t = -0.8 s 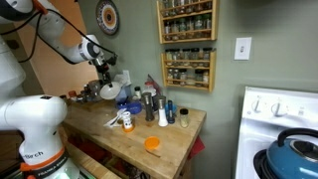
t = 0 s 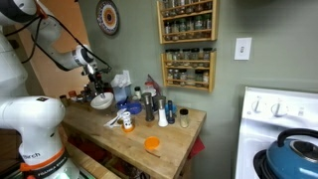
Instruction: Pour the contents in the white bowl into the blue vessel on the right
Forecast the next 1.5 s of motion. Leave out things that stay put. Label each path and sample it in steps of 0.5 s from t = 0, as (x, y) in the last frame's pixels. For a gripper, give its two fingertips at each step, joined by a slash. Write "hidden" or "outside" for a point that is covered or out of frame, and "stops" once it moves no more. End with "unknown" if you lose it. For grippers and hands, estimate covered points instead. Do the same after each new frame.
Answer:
white bowl: (102, 101) (97, 106) (97, 109) (98, 113)
gripper: (105, 98)/(104, 98) (99, 103)/(99, 103) (96, 107)/(96, 108) (98, 110)/(98, 110)

